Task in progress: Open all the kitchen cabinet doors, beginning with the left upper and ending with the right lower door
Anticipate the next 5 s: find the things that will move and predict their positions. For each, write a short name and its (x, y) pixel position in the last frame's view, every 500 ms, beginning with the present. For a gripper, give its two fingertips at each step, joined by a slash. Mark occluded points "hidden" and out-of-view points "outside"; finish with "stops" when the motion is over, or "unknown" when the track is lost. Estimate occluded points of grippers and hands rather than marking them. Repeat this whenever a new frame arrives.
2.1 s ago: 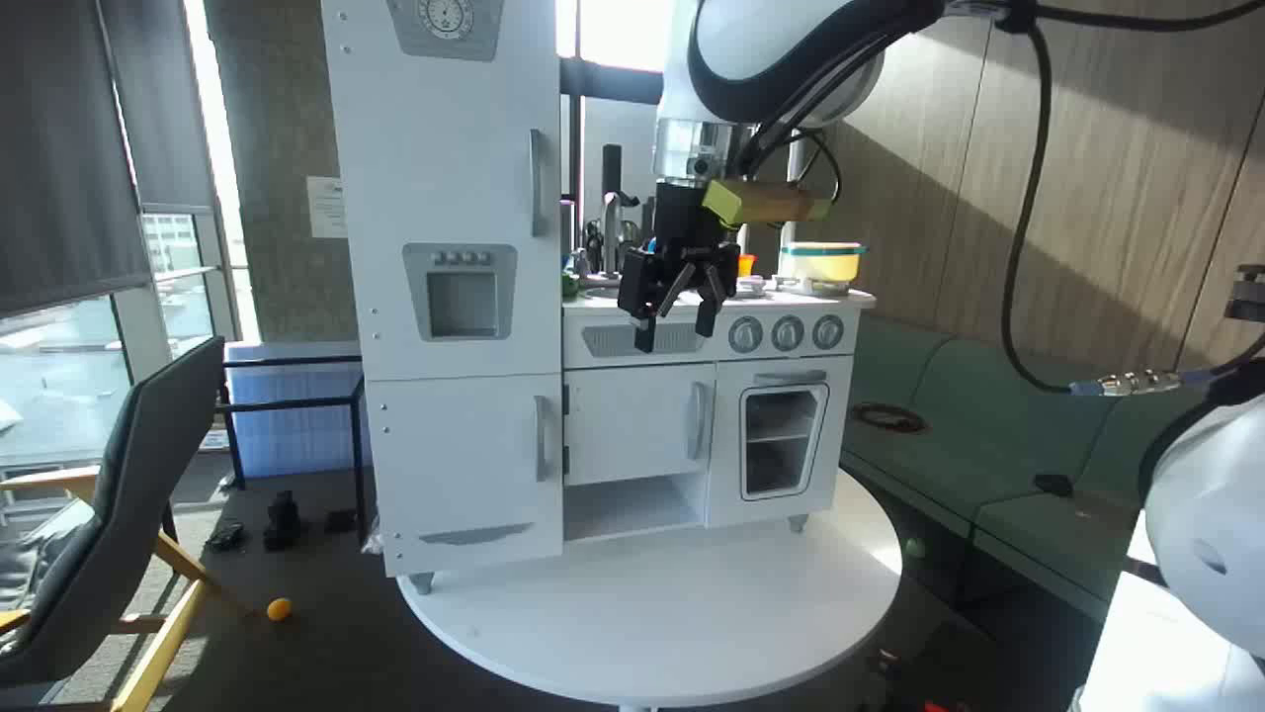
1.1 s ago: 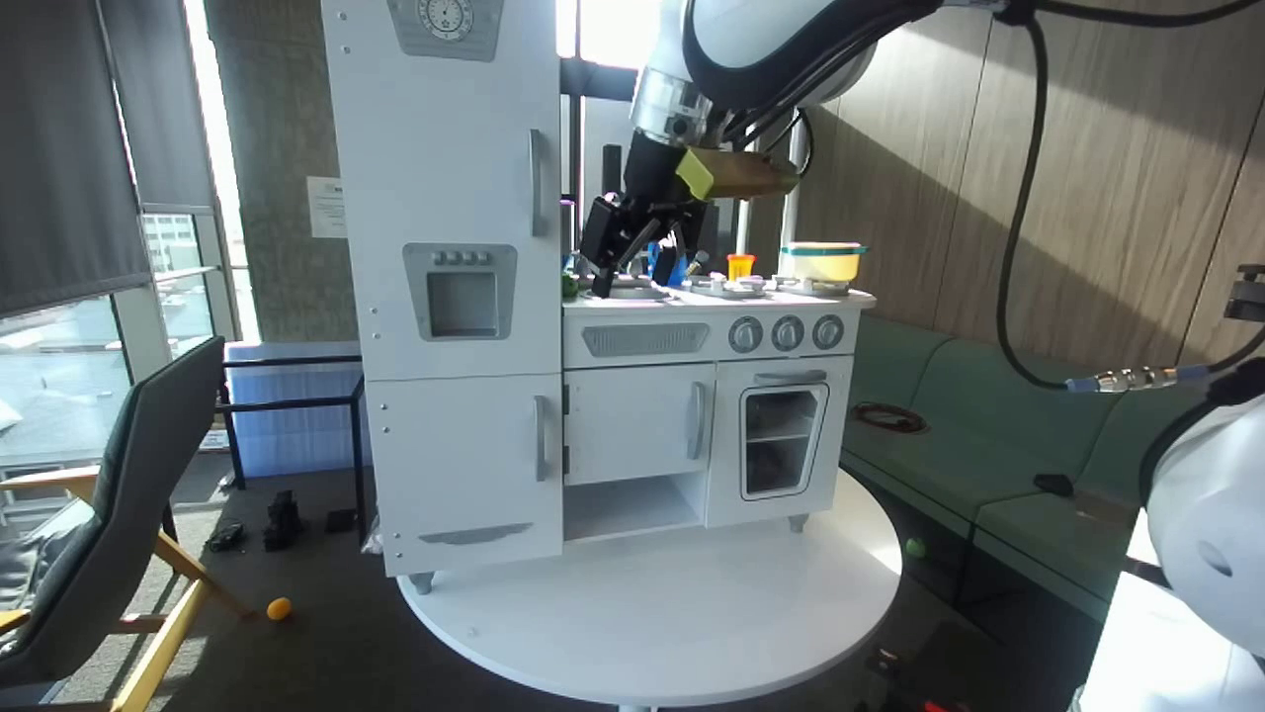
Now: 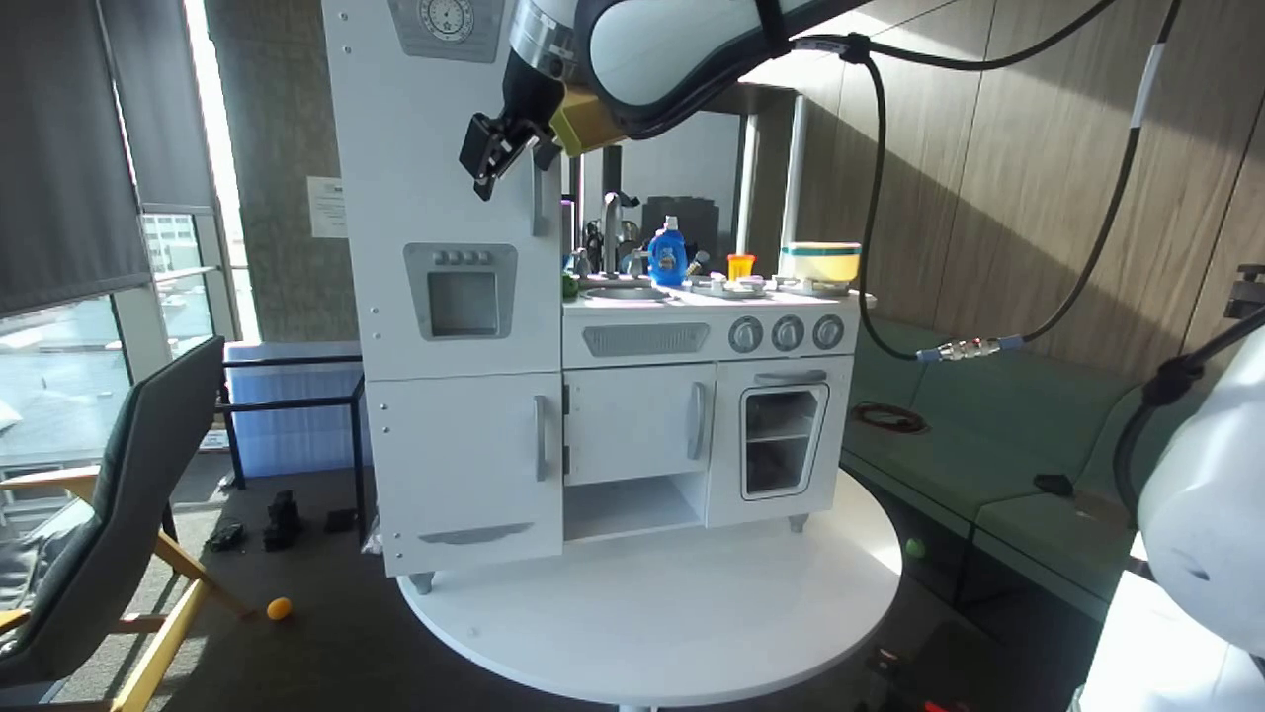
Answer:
large white fridge door with ice dispenser: (451, 174) (451, 174) (451, 174) (446, 174) (443, 174) (402, 176) (307, 182) (248, 183) (205, 182) (202, 184) (212, 187)
gripper: (539, 172)/(485, 193) (554, 182)/(499, 207) (553, 177)/(494, 200) (541, 178)/(481, 200) (535, 175)/(473, 184) (588, 180)/(529, 186) (626, 230)/(571, 244) (600, 345)/(547, 371) (580, 355)/(524, 378) (586, 379)/(532, 405) (592, 408)/(540, 438)

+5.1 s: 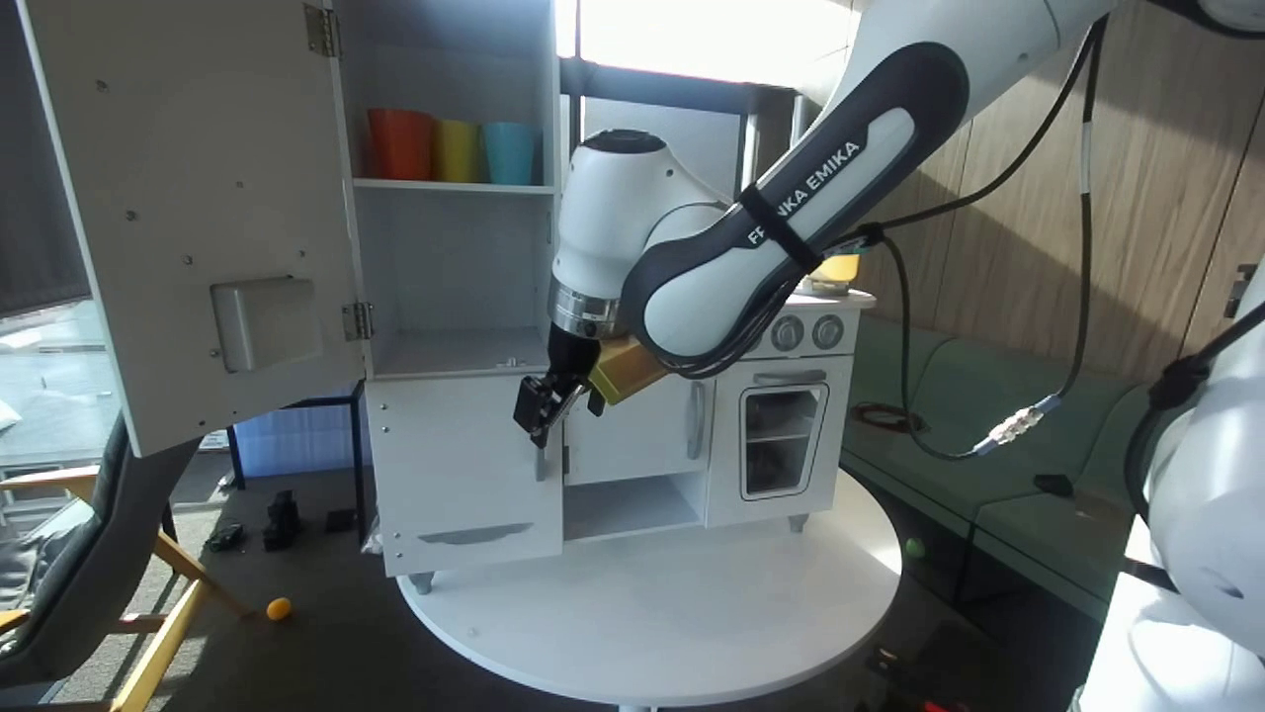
white freezer door with grey handle: (468, 473) (468, 473) (468, 473) (468, 474) (463, 487) (413, 518) (334, 541) (268, 539) stops
gripper: (591, 412)/(540, 442) (564, 423)/(510, 450) (556, 419)/(503, 444) (545, 420)/(493, 448) (535, 455)/(478, 481) (580, 551)/(513, 588) (700, 464)/(636, 491) (755, 447)/(704, 469) (741, 430)/(701, 455) (714, 424)/(676, 447) (717, 425)/(680, 447)

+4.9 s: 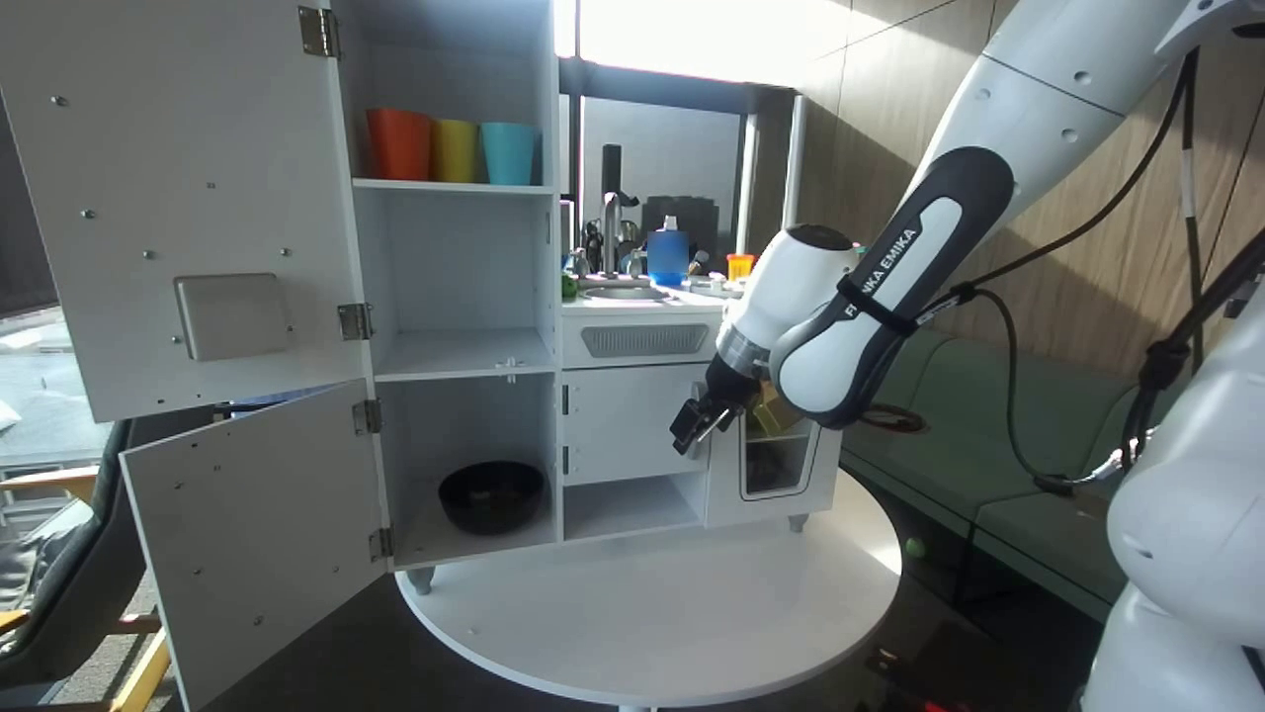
small white cabinet door: (638, 423) (637, 423) (637, 425) (645, 435) (646, 437) (646, 437) (646, 437) (646, 437) (646, 437) (641, 445) (576, 463)
gripper: (717, 429)/(680, 451) (706, 405)/(670, 429) (705, 412)/(669, 438) (716, 478)/(671, 504) (768, 481)/(703, 514) (782, 398)/(707, 405) (769, 342)/(700, 332) (751, 361)/(693, 350) (731, 383)/(672, 374) (722, 421)/(663, 411) (691, 436)/(625, 425)

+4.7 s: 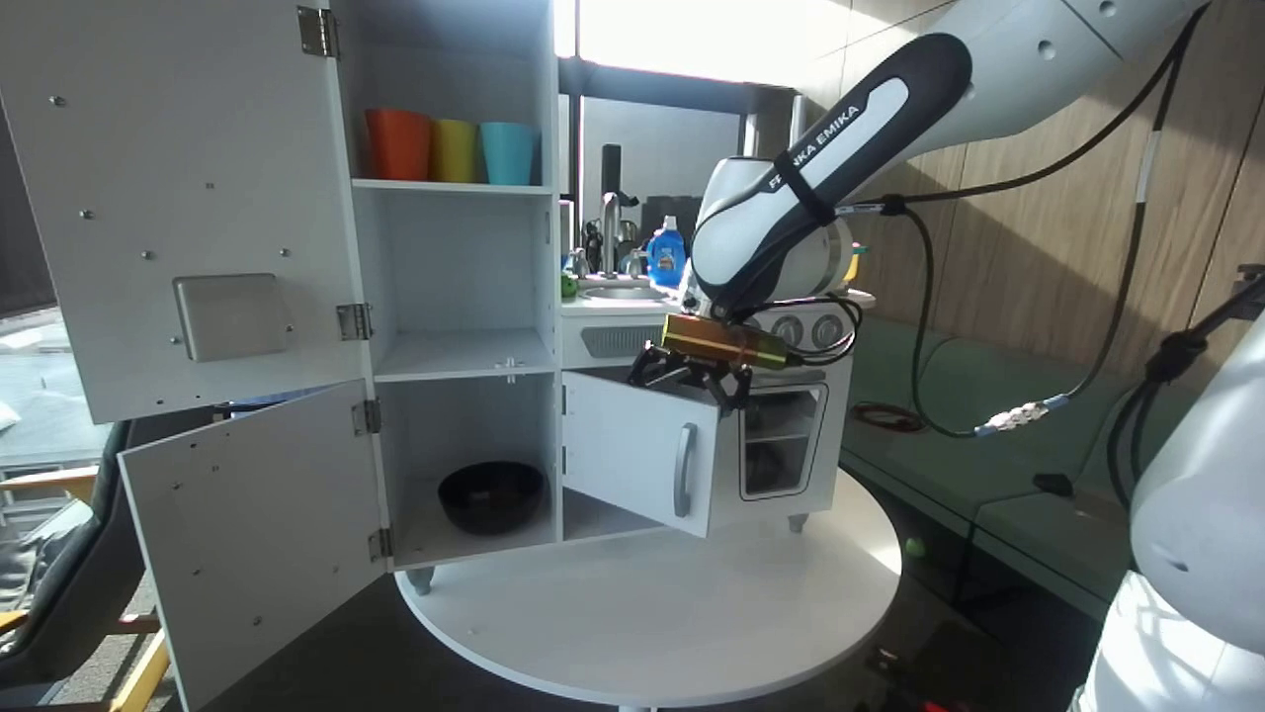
small white cabinet door: (638, 449) (545, 470) (511, 467) (493, 458) (474, 449) stops
gripper: (713, 428)/(653, 417) (685, 437)/(617, 428) (728, 443)/(662, 437) (783, 446)/(718, 430) (817, 438)/(760, 410) (821, 424)/(779, 387) (811, 417)/(778, 376) (800, 420)/(771, 379) (798, 419)/(770, 376) (800, 417)/(771, 376) (827, 422)/(787, 387)

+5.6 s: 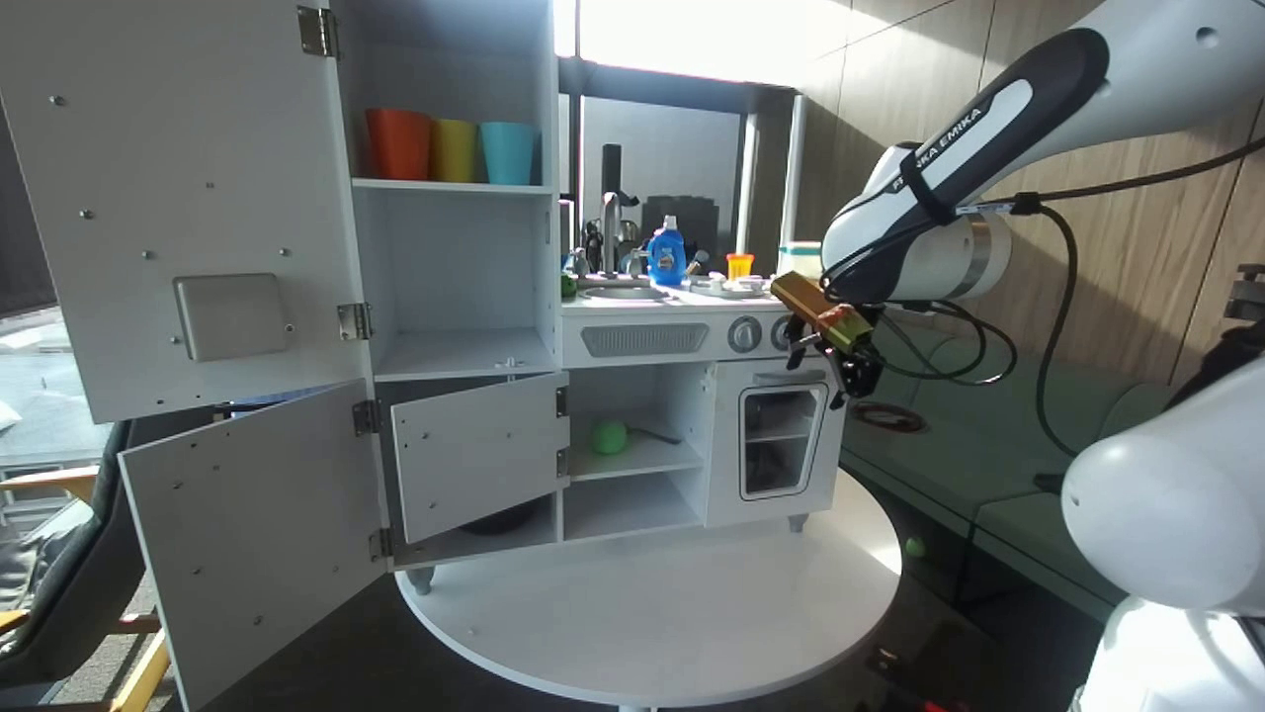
white oven door with window: (779, 439) (779, 439) (779, 439) (779, 439) (780, 441) (782, 444) (801, 456) (818, 463) stops
gripper: (835, 407)/(794, 371) (824, 411)/(787, 373) (816, 418)/(781, 379) (811, 416)/(779, 375) (805, 422)/(776, 380) (821, 421)/(784, 383) (865, 416)/(818, 385) (882, 376)/(833, 344) (812, 339)/(757, 306) (772, 386)/(711, 363) (807, 402)/(746, 390)

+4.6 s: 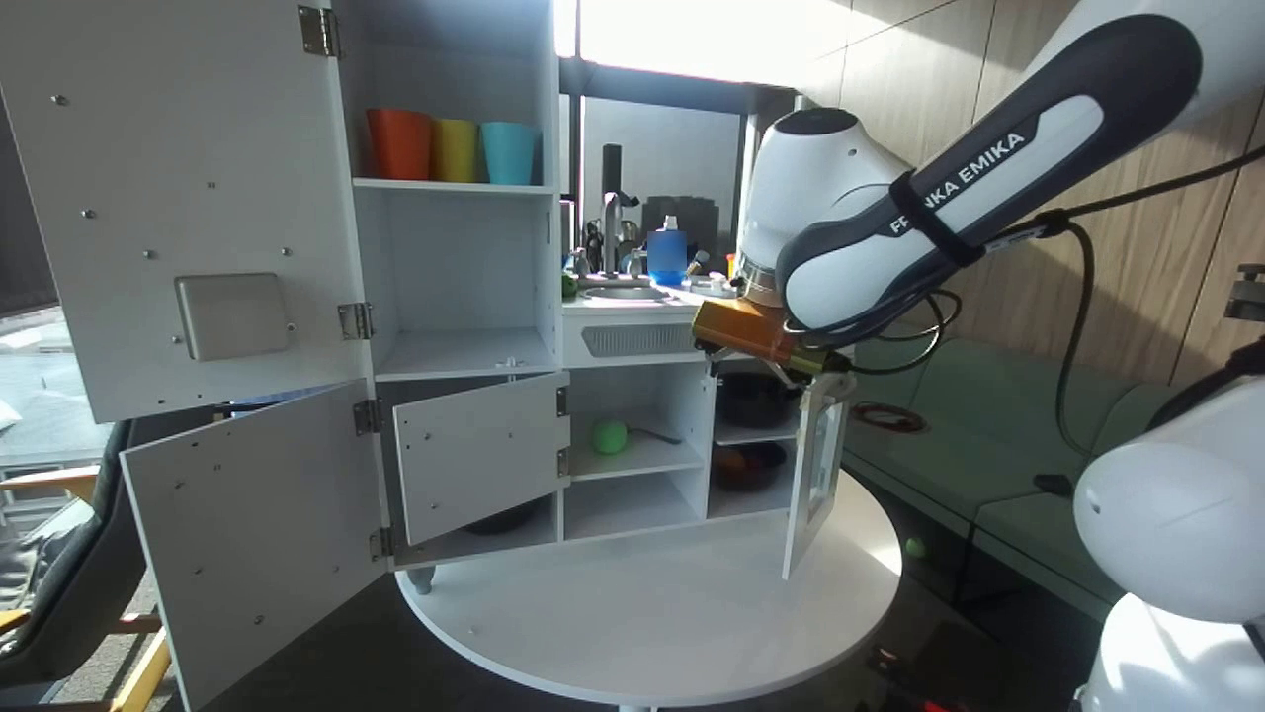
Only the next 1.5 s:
gripper: (778, 393)/(717, 374) (813, 402)/(751, 391) (824, 405)/(760, 397) (806, 387)/(734, 383)

